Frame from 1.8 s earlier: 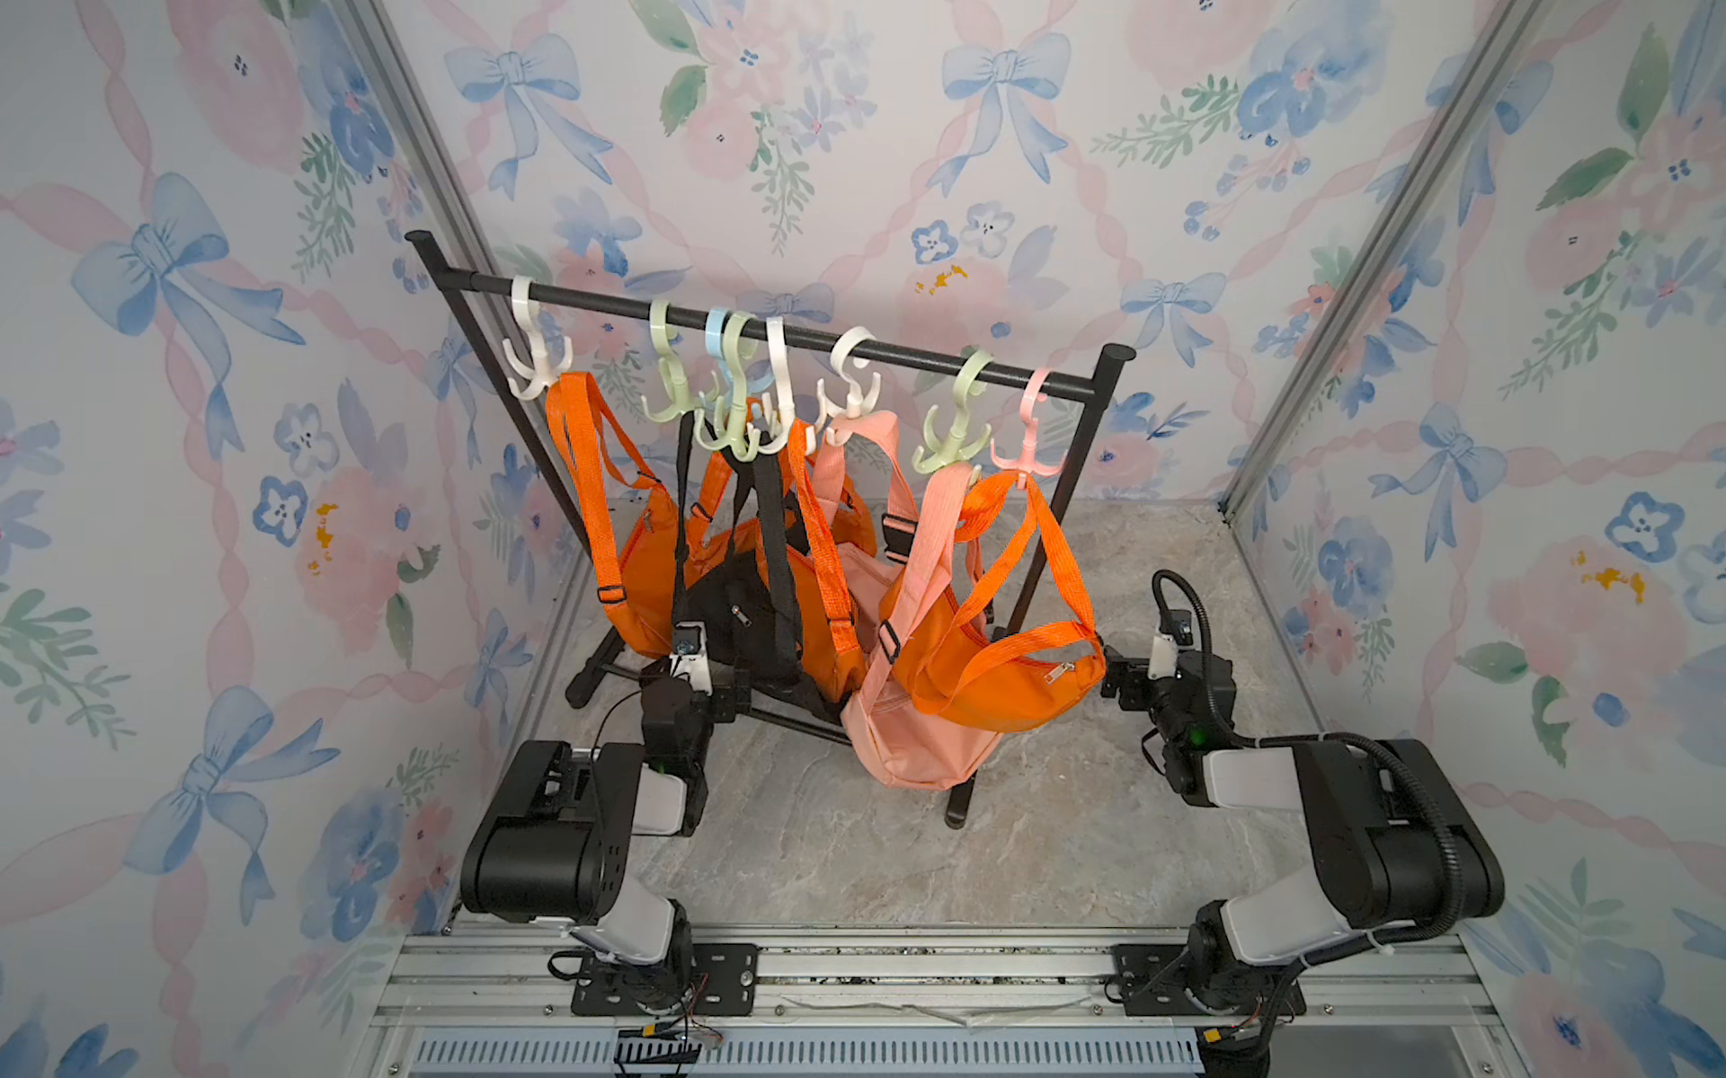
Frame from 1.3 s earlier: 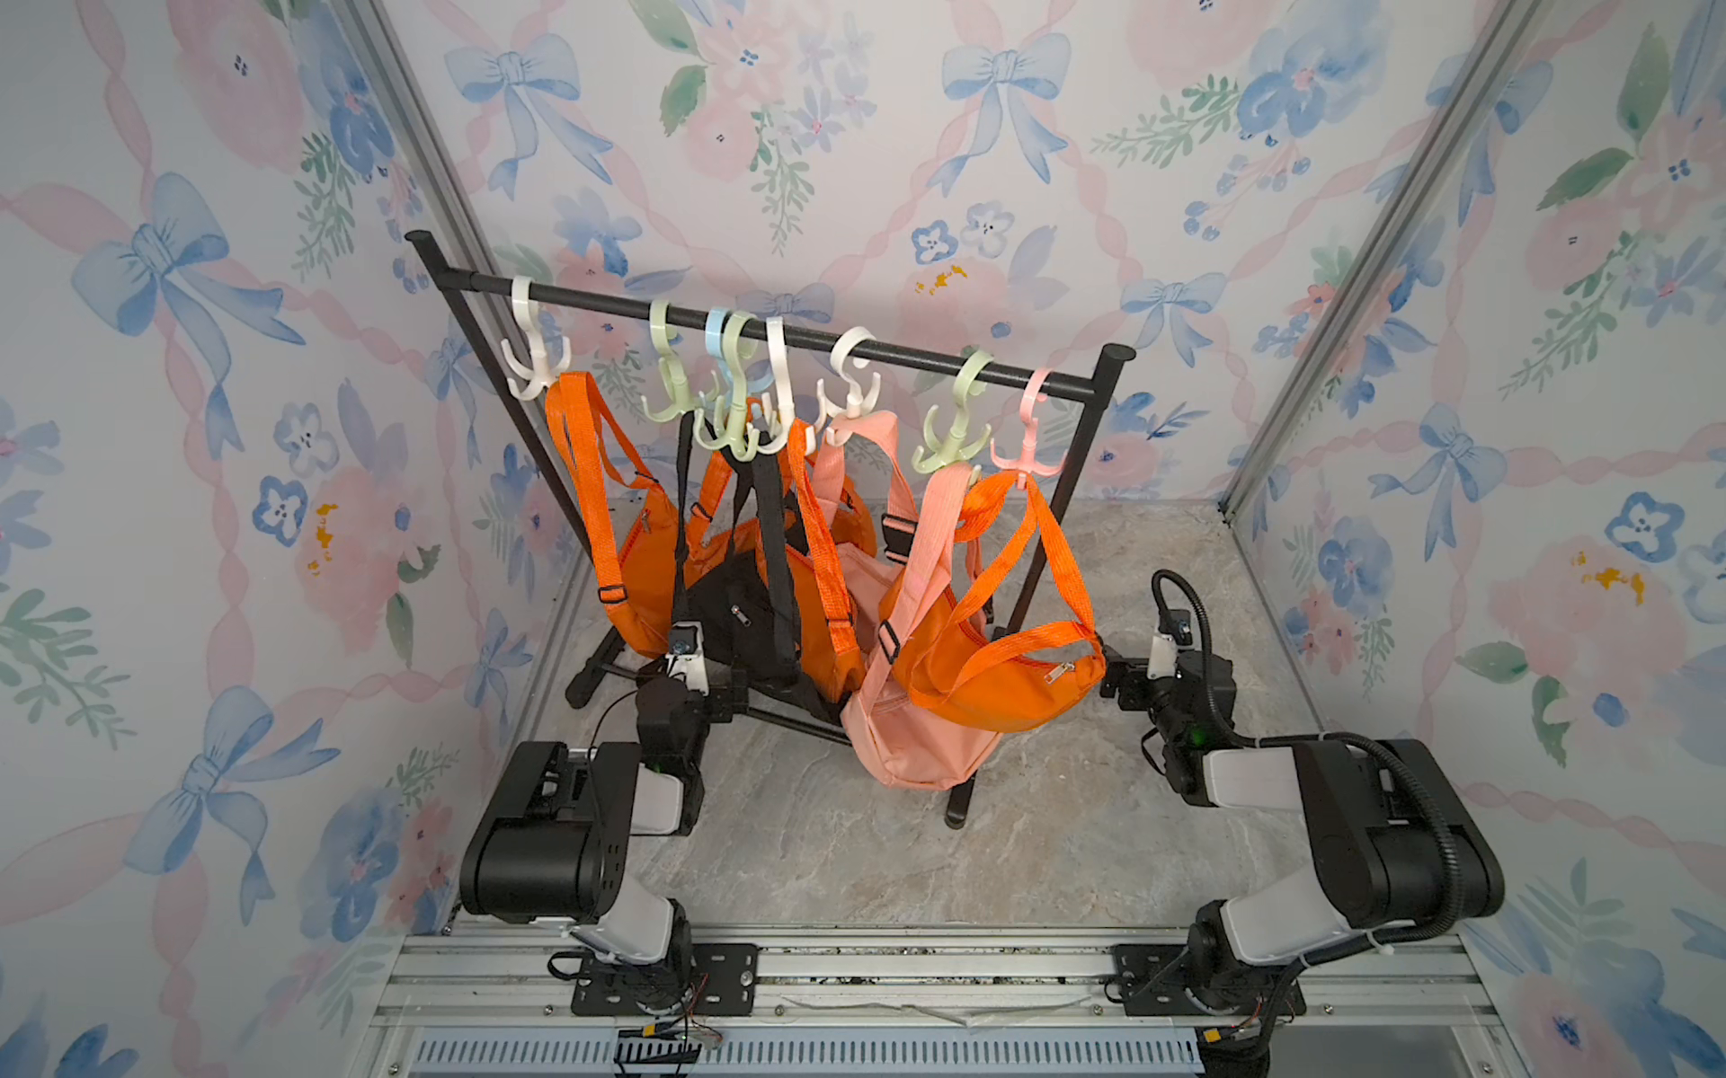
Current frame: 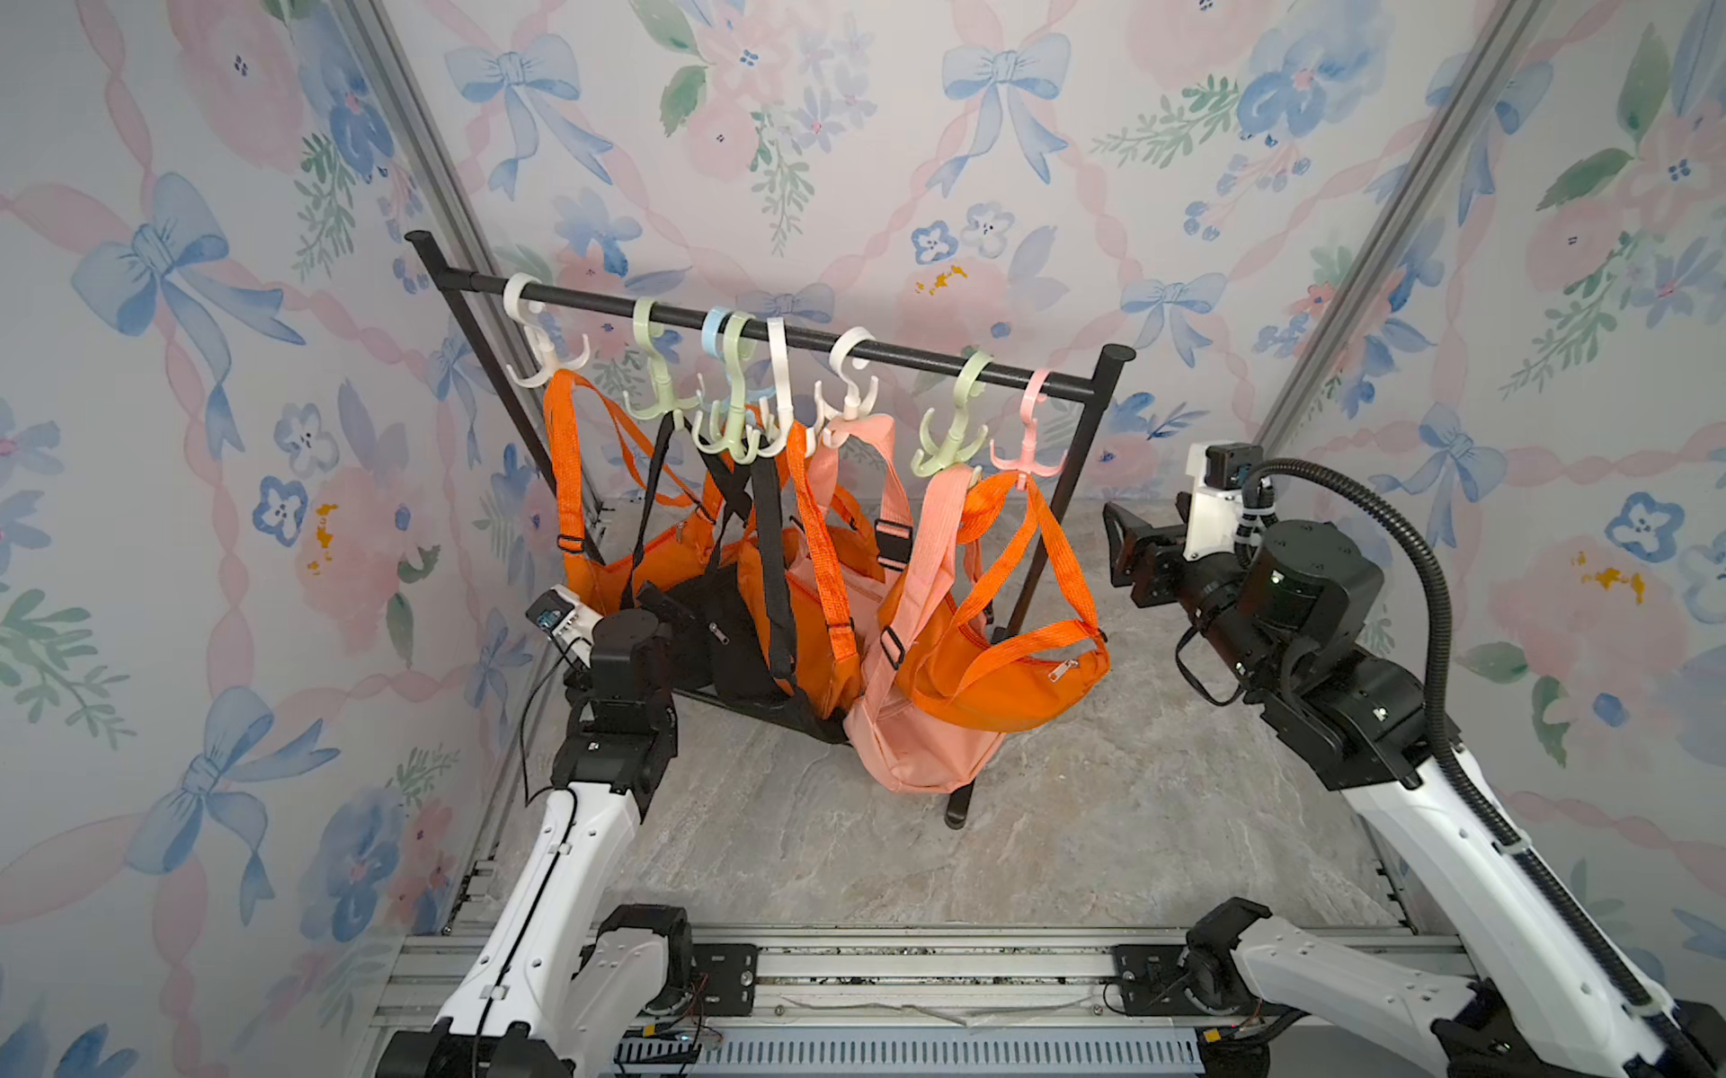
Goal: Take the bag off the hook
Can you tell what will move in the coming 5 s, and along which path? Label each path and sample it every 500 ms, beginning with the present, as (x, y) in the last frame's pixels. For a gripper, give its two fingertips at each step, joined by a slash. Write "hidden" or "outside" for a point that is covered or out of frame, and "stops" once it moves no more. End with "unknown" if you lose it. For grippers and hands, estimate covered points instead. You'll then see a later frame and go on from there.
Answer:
black garment rack: (782, 539) (776, 541) (771, 542) (814, 520) (882, 485) (922, 482) (922, 482) (920, 480) (914, 475) (902, 462) (892, 452)
orange sling bag: (620, 526) (620, 540) (620, 547) (658, 543) (716, 538) (764, 555) (757, 552) (753, 552) (746, 553) (745, 546) (740, 534)
black sling bag: (685, 588) (690, 589) (690, 590) (723, 591) (778, 593) (840, 593) (832, 591) (832, 589) (827, 586) (821, 577) (816, 567)
black sling bag: (760, 633) (759, 633) (759, 633) (798, 624) (862, 609) (924, 606) (920, 606) (918, 605) (916, 601) (909, 587) (900, 574)
robot's left gripper: (599, 641)/(650, 586) (700, 661)/(754, 625) (704, 673)/(759, 638) (683, 665)/(742, 628) (646, 627)/(709, 590) (593, 599)/(668, 557) (655, 538)/(715, 515) (610, 500)/(685, 469) (604, 508)/(663, 474) (646, 475)/(669, 461) (639, 445)/(660, 431)
robot's right gripper: (1107, 510)/(1175, 500) (1054, 524)/(1118, 502) (1044, 520)/(1097, 497) (1041, 487)/(1072, 477) (1176, 414)/(1202, 417) (1198, 402)/(1221, 406) (1195, 411)/(1216, 415) (1190, 411)/(1207, 414) (1185, 402)/(1199, 403) (1163, 383)/(1177, 384) (1130, 353)/(1142, 354)

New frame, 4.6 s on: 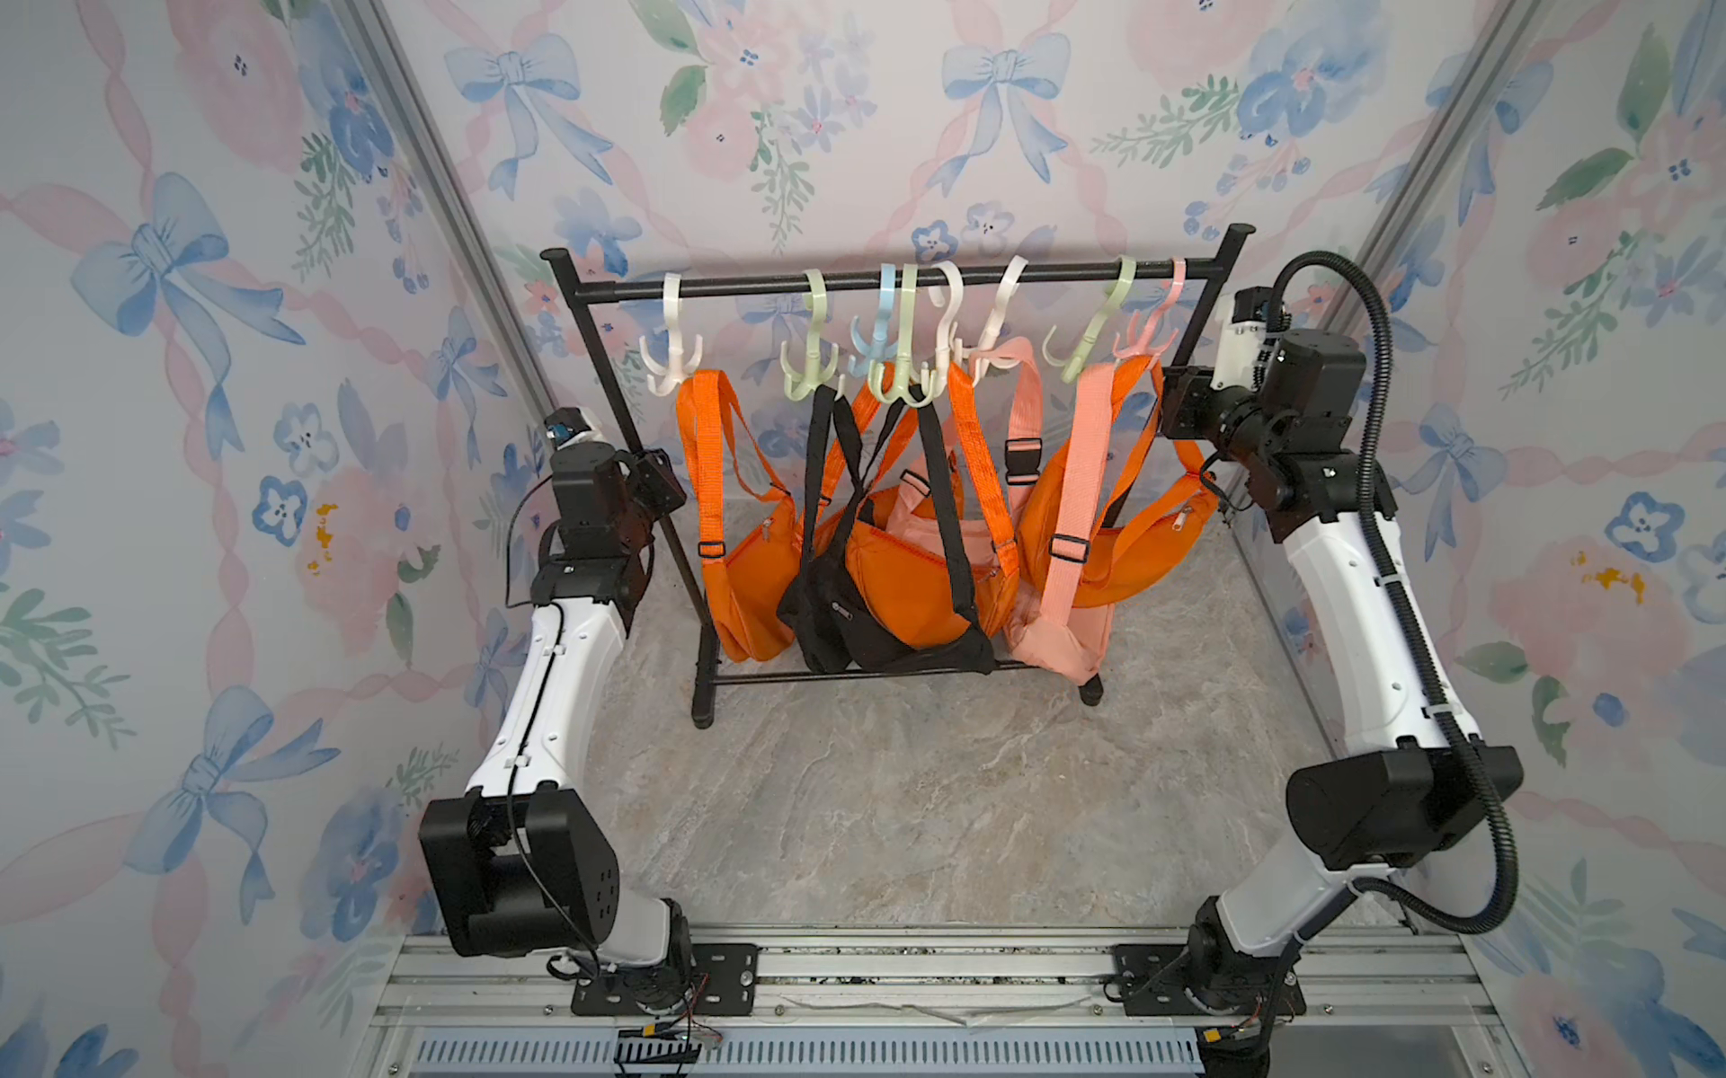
orange sling bag: (744, 544) (739, 531) (734, 517) (731, 509) (728, 501) (722, 499) (713, 513) (703, 535) (697, 552) (698, 537) (703, 470)
black sling bag: (906, 582) (898, 572) (890, 561) stops
robot's left gripper: (644, 469)/(667, 455) (638, 441)/(661, 427) (610, 461)/(669, 423) (618, 514)/(675, 479) (688, 488)/(740, 466) (708, 454)/(710, 454) (659, 458)/(661, 457) (661, 472)/(663, 471) (651, 462)/(652, 461) (646, 468)/(648, 467) (650, 424)/(652, 423)
robot's right gripper: (1154, 376)/(1167, 376) (1127, 351)/(1140, 351) (1130, 394)/(1180, 404) (1210, 422)/(1251, 428) (1015, 497)/(1044, 484) (910, 531)/(930, 516) (771, 486)/(791, 469) (690, 485)/(736, 449) (687, 485)/(729, 461) (696, 463)/(697, 462) (753, 350)/(754, 349)

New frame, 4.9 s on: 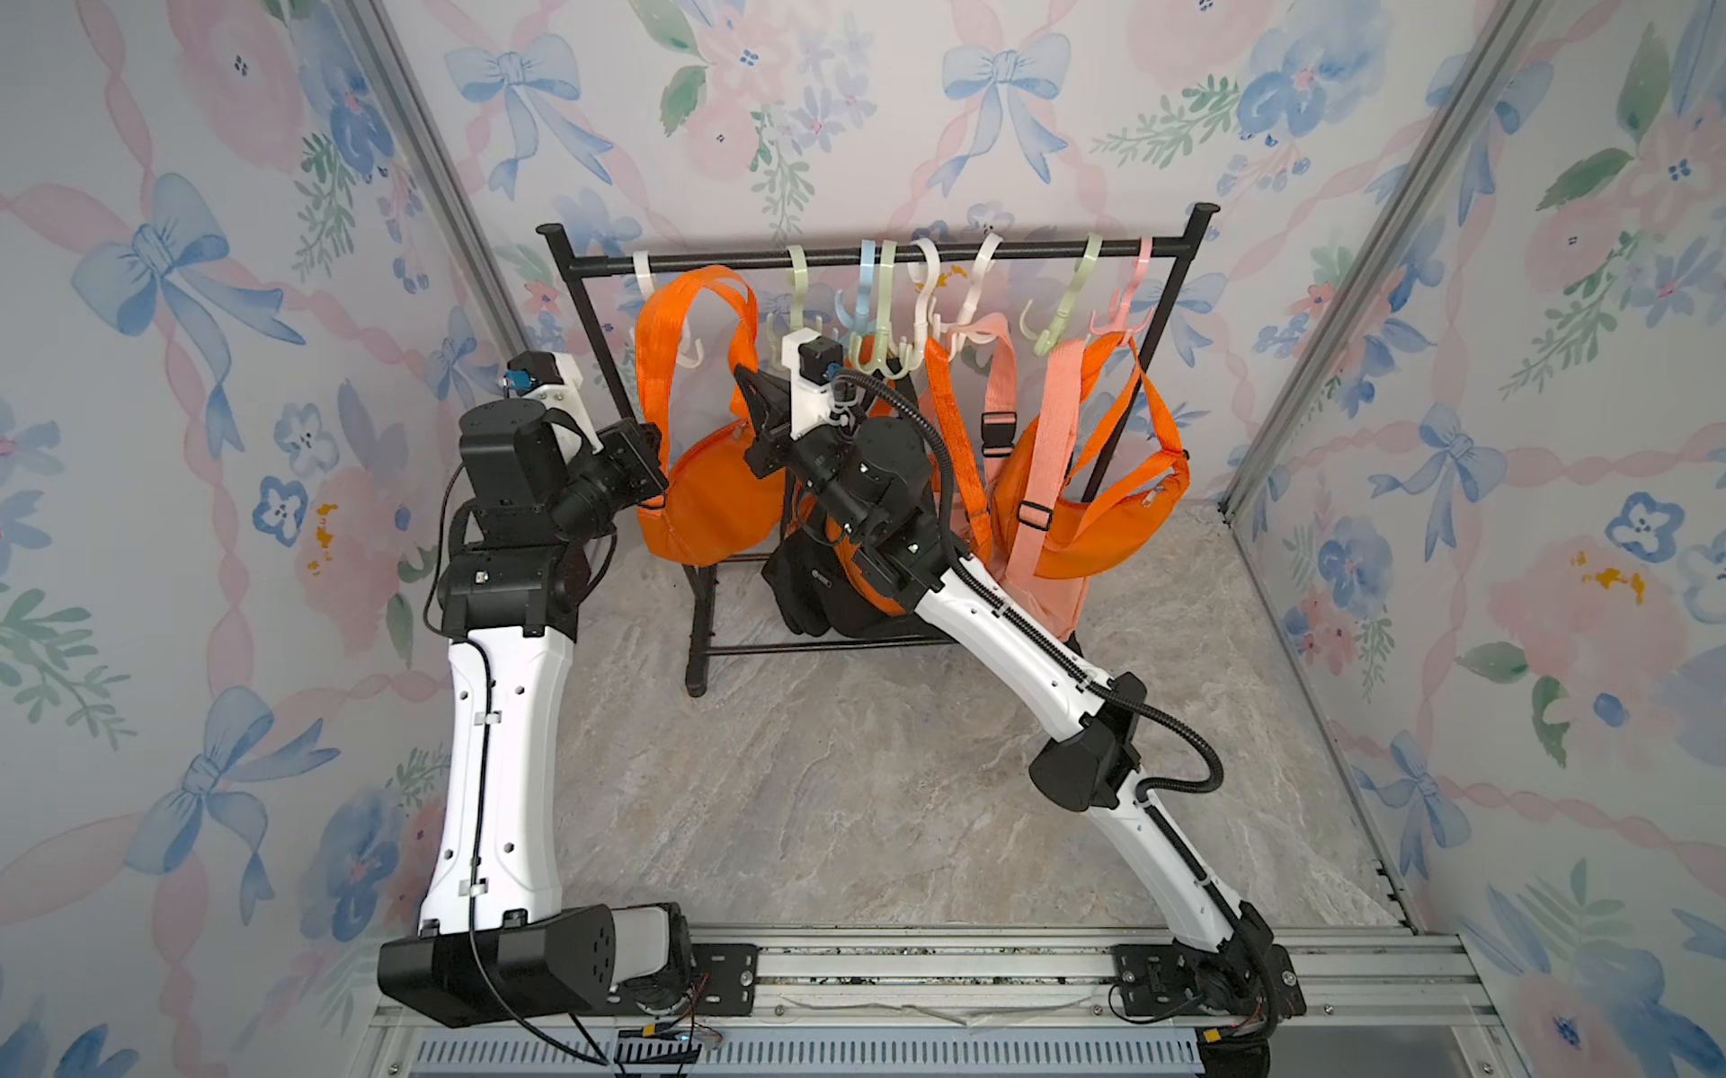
orange sling bag: (707, 453) (690, 540) (768, 621) (1015, 673) (1175, 702) (1169, 731) (1184, 744) stops
robot's left gripper: (655, 432)/(656, 431) (576, 411)/(578, 410) (562, 476)/(565, 475) (855, 588)/(857, 588) (1058, 639)/(1059, 640) (1082, 676)/(1084, 677) (1071, 637)/(1112, 652) (1028, 639)/(1091, 663) (865, 539)/(932, 546) (727, 542)/(797, 524) (745, 555)/(804, 533)
robot's right gripper: (739, 368)/(741, 367) (768, 390)/(770, 388) (884, 568)/(886, 566) (1174, 557)/(1177, 556) (1361, 560)/(1365, 561) (1280, 621)/(1282, 622) (1233, 598)/(1253, 613) (1221, 565)/(1270, 595) (1114, 573)/(1154, 572) (1037, 583)/(1081, 566) (1023, 577)/(1068, 560)

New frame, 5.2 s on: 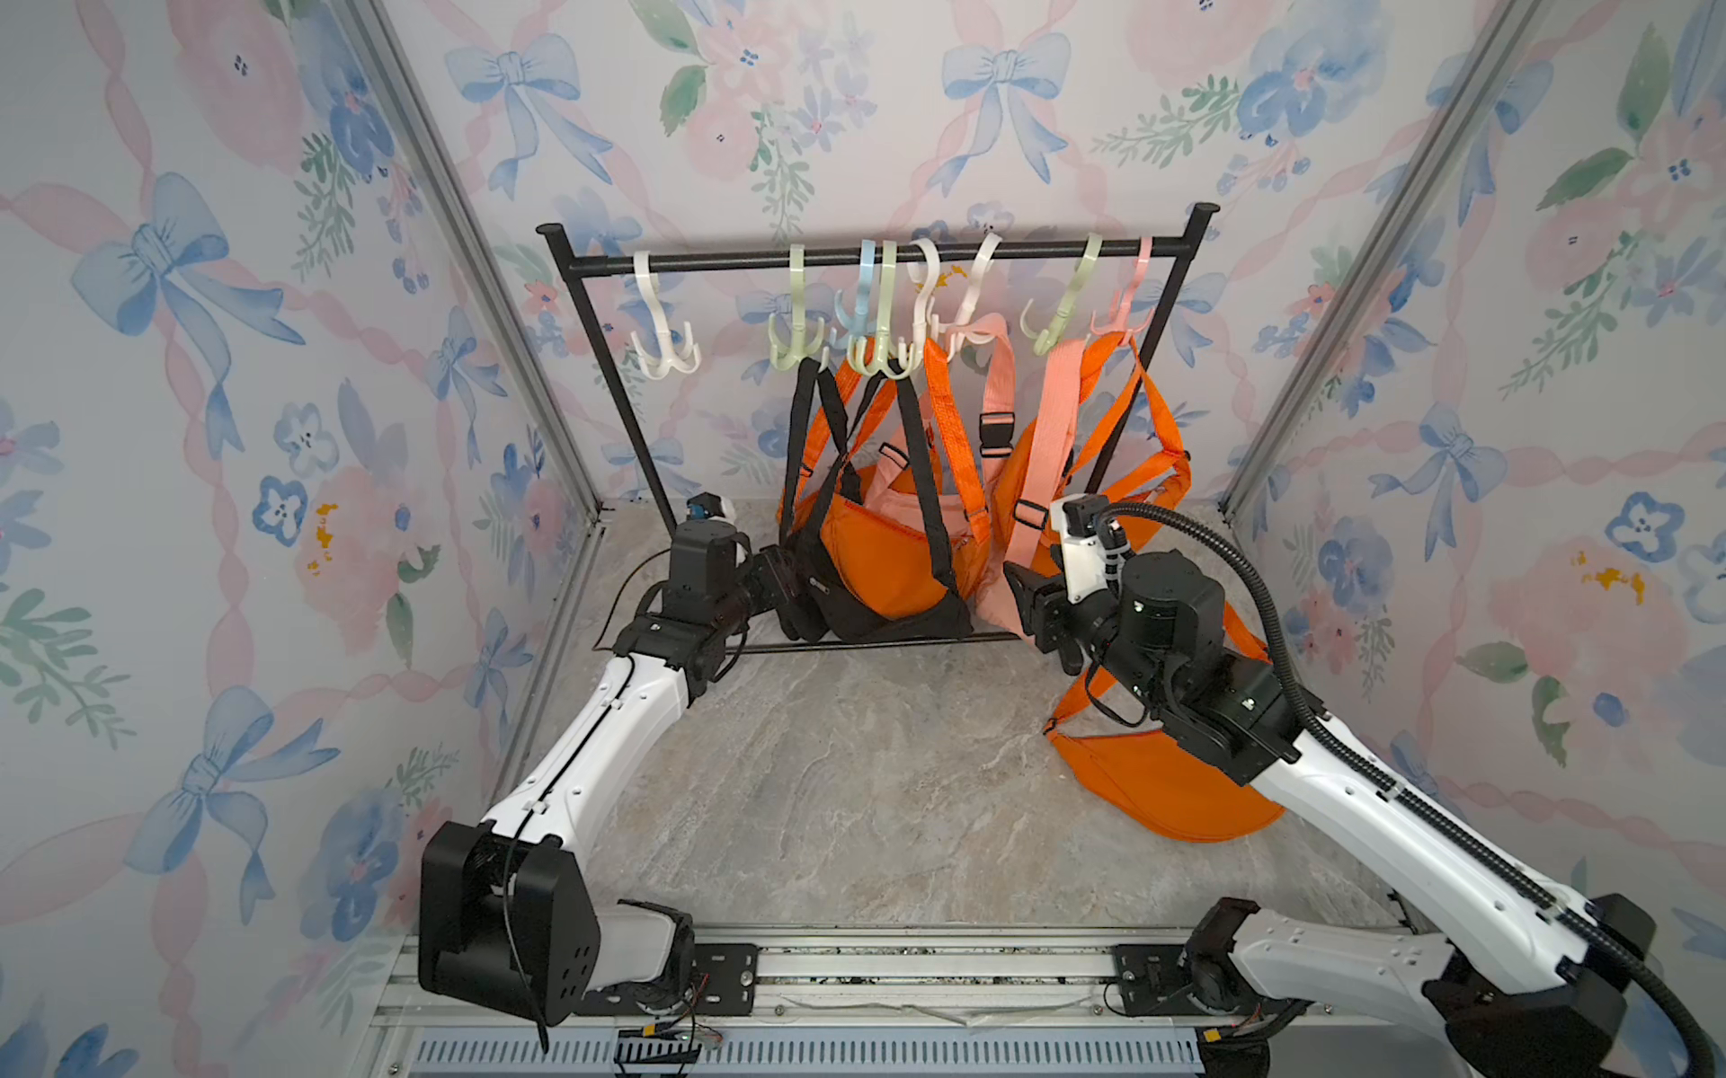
black sling bag: (796, 550) (778, 553) (725, 572) (672, 598) (676, 596) (680, 594) (738, 605) (878, 636) (1018, 668) (1147, 681) (1174, 676)
robot's left gripper: (756, 572)/(793, 557) (740, 549)/(742, 548) (660, 525)/(663, 524) (588, 505)/(590, 504) (583, 509)/(587, 508) (562, 499)/(567, 498) (646, 495)/(648, 494) (669, 486)/(671, 485) (848, 555)/(851, 555) (1036, 655)/(1037, 656) (1097, 651)/(1099, 652)
robot's right gripper: (1005, 567)/(1049, 551) (870, 533)/(914, 504) (760, 490)/(804, 457) (751, 468)/(797, 436) (716, 441)/(761, 415) (715, 455)/(716, 455) (739, 379)/(740, 378) (803, 363)/(804, 361) (1083, 510)/(1085, 508) (1345, 498)/(1348, 498) (1316, 498)/(1318, 499)

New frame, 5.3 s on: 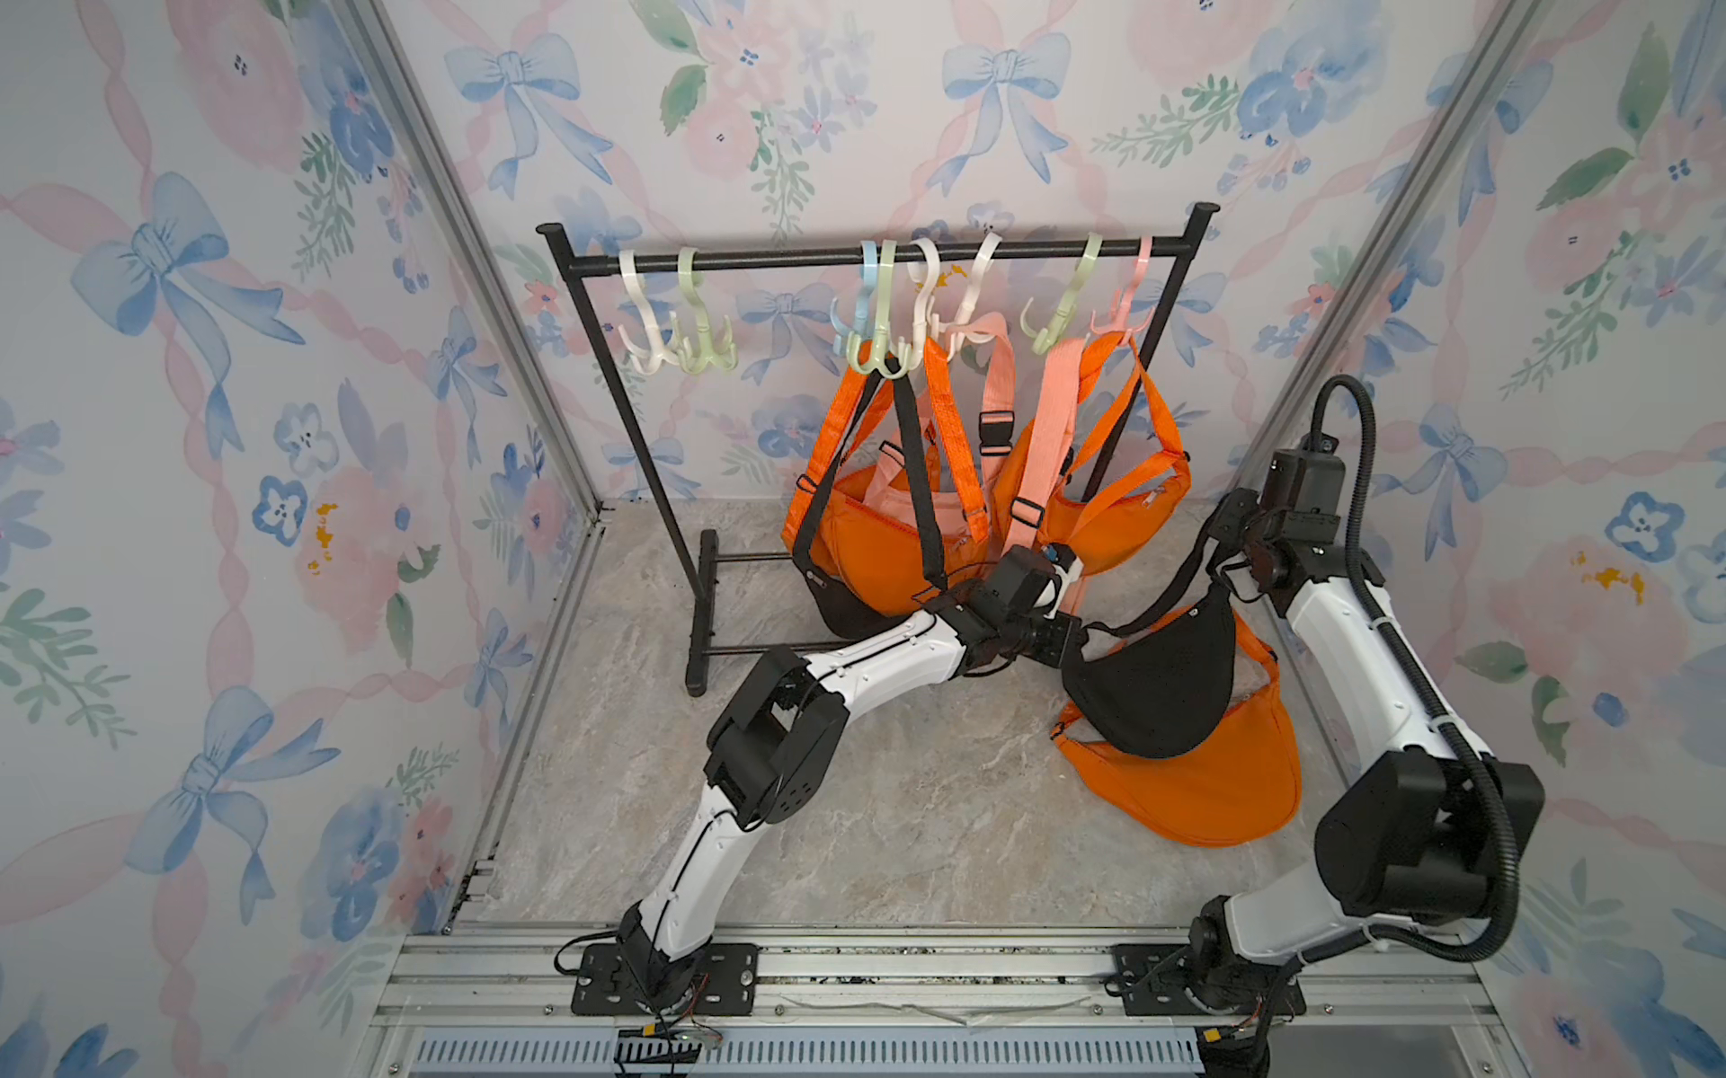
black sling bag: (1160, 668) (1161, 631) (1166, 653) (1157, 655) stops
black sling bag: (879, 555) (879, 555) (879, 555) (880, 555) (884, 554) (888, 553) (893, 556) (898, 561) (921, 570) (943, 579) (966, 588)
robot's left gripper: (1079, 638)/(1081, 638) (1067, 587)/(1083, 592) (1052, 617)/(1113, 637) (1001, 588)/(1070, 610) (868, 528)/(938, 529) (926, 524)/(937, 524) (933, 541)/(935, 541) (942, 544)/(945, 544) (781, 514)/(850, 503) (825, 546)/(887, 536) (880, 520)/(930, 515)
robot's right gripper: (1254, 510)/(1256, 511) (1258, 457)/(1264, 460) (1241, 530)/(1272, 549) (1183, 573)/(1225, 589) (1072, 594)/(1110, 590) (1014, 581)/(1052, 572) (944, 473)/(989, 467) (886, 472)/(898, 470) (961, 452)/(962, 452) (1002, 445)/(1003, 445) (1009, 451)/(1010, 451)

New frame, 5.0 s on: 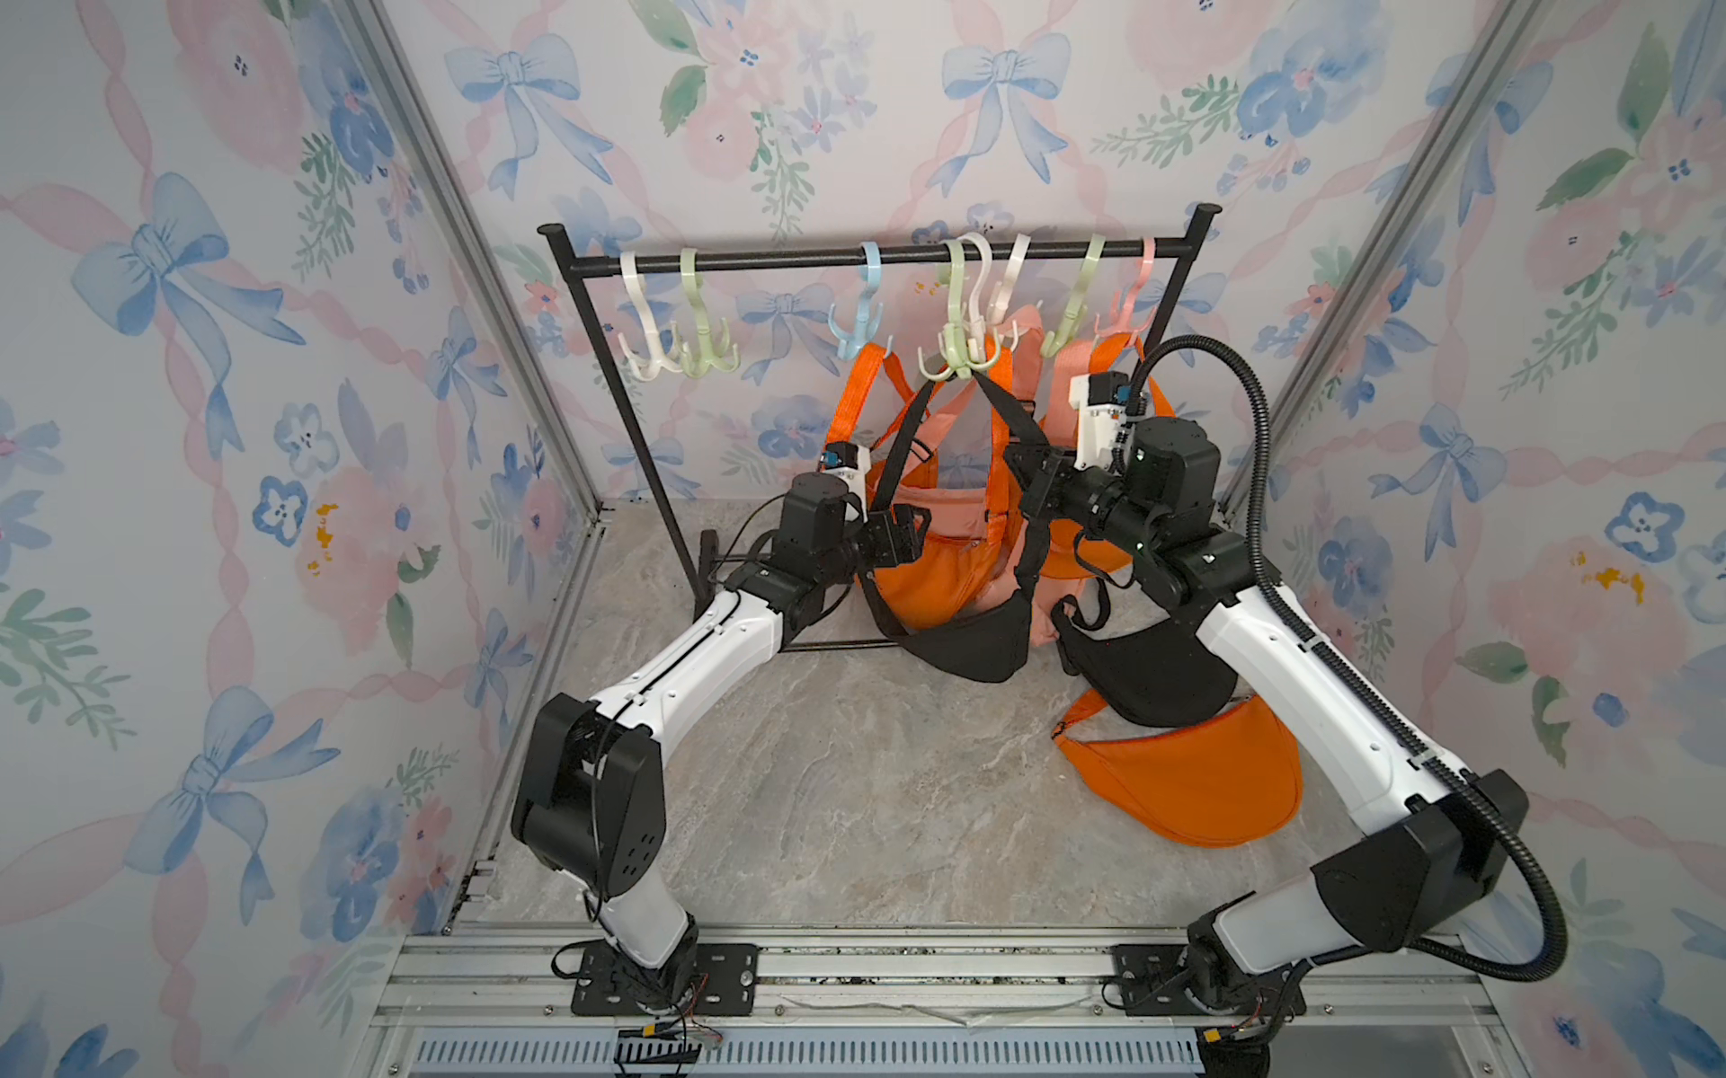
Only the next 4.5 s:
black sling bag: (966, 588) (963, 574) (876, 552) (857, 559) (861, 563) (823, 569) (774, 576) (753, 590) (757, 604) (780, 557)
robot's left gripper: (880, 520)/(930, 515) (901, 501)/(905, 500) (776, 444)/(792, 442) (768, 497)/(831, 488) (807, 504)/(871, 514) (845, 473)/(847, 473) (732, 455)/(735, 455) (720, 453)/(723, 452) (703, 456)/(705, 456) (735, 442)/(738, 442)
robot's right gripper: (1009, 451)/(1010, 451) (954, 411)/(955, 410) (816, 376)/(817, 375) (792, 397)/(793, 397) (785, 396)/(786, 396) (771, 413)/(772, 412) (829, 418)/(855, 412) (854, 433)/(886, 422) (759, 446)/(773, 440) (776, 401)/(777, 400)

